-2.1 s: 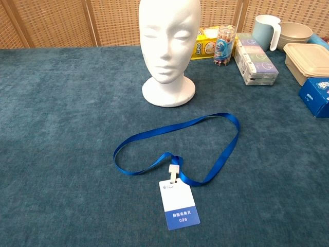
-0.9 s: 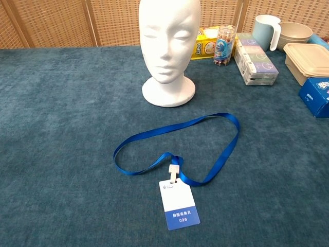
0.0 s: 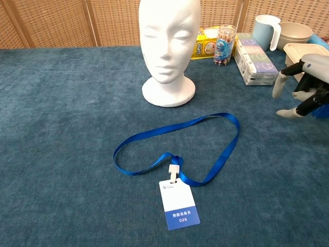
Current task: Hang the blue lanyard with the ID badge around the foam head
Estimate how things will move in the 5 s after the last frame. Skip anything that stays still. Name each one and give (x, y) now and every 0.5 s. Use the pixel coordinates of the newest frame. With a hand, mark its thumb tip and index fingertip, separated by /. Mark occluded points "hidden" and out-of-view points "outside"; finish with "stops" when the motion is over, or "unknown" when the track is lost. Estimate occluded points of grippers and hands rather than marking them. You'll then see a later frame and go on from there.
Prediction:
left robot hand: outside outside outside outside outside outside outside outside outside (34, 101)/(27, 83) (92, 113)/(86, 97)
right robot hand: (278, 113)/(275, 97) (252, 119)/(250, 104) (239, 121)/(239, 106) (231, 120)/(231, 108) (228, 121)/(229, 108) (228, 119)/(228, 111) (228, 118)/(228, 113) (227, 119)/(228, 115) (225, 118)/(226, 114) (223, 116)/(223, 112) (223, 117)/(223, 113)

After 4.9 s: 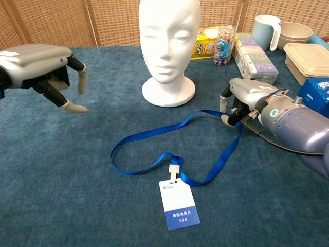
left robot hand: (86, 110)/(81, 93) (114, 123)/(106, 113) (127, 138)/(119, 128) (129, 145)/(121, 135) (132, 143)/(122, 135) (127, 139)/(117, 136) (127, 139)/(115, 135) (127, 138)/(113, 134) (127, 135)/(113, 131) (125, 138)/(110, 131) (126, 138)/(112, 128)
right robot hand: (223, 117)/(223, 113) (225, 118)/(225, 115) (226, 120)/(226, 116) (228, 120)/(228, 117) (229, 121)/(230, 118) (230, 122)/(230, 119) (230, 122)/(230, 119) (230, 121)/(231, 119) (231, 120)/(232, 117) stops

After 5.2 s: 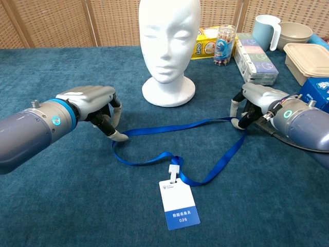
left robot hand: (127, 138)/(113, 127) (125, 134)/(120, 114) (124, 131)/(123, 112) (128, 131)/(127, 116) (131, 133)/(130, 121) (130, 131)/(129, 125) (130, 128)/(132, 126) (131, 132)/(134, 127) (132, 137)/(134, 128) (132, 139)/(133, 129) (130, 138)/(131, 132)

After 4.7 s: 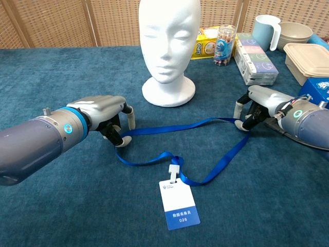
blue lanyard with ID badge: (181, 171) (181, 171) (181, 171) (181, 169) (179, 163) (175, 151) (164, 95) (160, 68) (157, 51) (158, 48) (160, 49)
left robot hand: (131, 138)/(132, 130) (130, 137)/(130, 134) (130, 138)/(129, 136) (128, 132)/(127, 130) (122, 120)/(121, 117) (115, 90)/(114, 86) (107, 23)/(106, 19) outside outside outside outside
right robot hand: (236, 121)/(236, 118) (237, 122)/(238, 119) (236, 122)/(237, 119) (234, 119)/(234, 116) (230, 111)/(230, 107) (224, 85)/(224, 80) (225, 21)/(224, 15) outside outside outside outside

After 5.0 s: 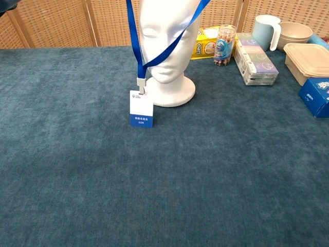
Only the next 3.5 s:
blue lanyard with ID badge: (160, 49) (161, 50) (162, 52) (164, 56) (165, 92) (166, 100) stops

